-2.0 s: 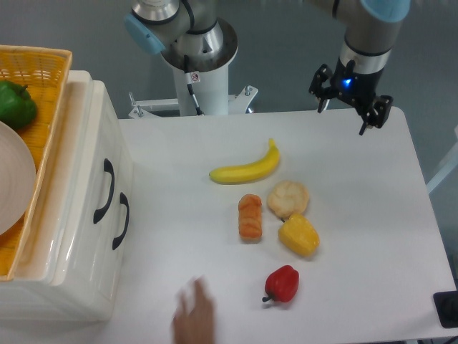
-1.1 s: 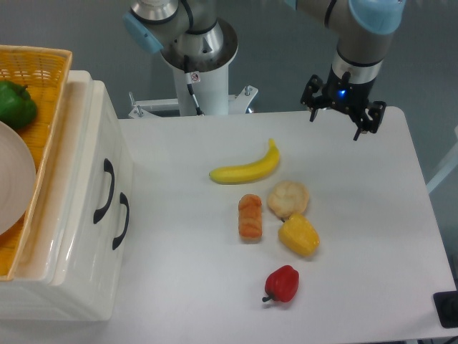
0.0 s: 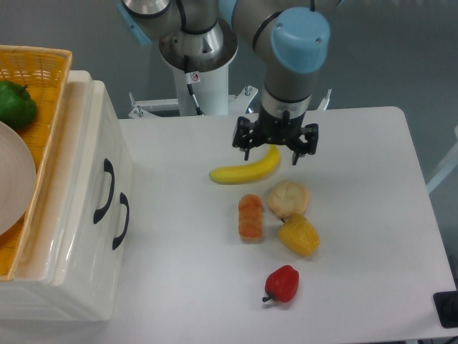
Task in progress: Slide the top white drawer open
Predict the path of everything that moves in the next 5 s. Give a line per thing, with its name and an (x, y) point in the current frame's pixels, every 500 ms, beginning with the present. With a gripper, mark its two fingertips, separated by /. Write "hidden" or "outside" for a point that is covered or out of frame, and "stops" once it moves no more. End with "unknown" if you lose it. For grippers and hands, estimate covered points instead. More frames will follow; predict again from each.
gripper: (292, 161)/(248, 157) (259, 174)/(215, 175) (229, 185)/(184, 186) (203, 199)/(157, 195) (179, 203)/(133, 197) (169, 204)/(122, 198) (164, 198)/(119, 193) (160, 196)/(114, 191) (158, 195)/(112, 190) stops

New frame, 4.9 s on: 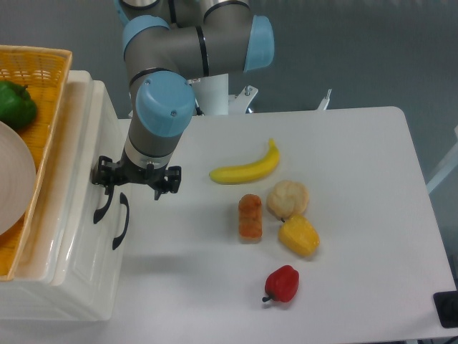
white drawer with black handle: (37, 190) (38, 190) (39, 190) (45, 189) (51, 188) (63, 189) (78, 190) (93, 190) (107, 190) (120, 189) (123, 189)
gripper: (155, 196)/(109, 191) (155, 196)/(110, 191) (156, 196)/(111, 191) (162, 193)/(117, 189) (169, 192)/(124, 189) (177, 193)/(132, 191) (197, 193)/(152, 191) (212, 192)/(167, 191) (225, 192)/(181, 191) (238, 192)/(195, 189) (243, 193)/(200, 189)

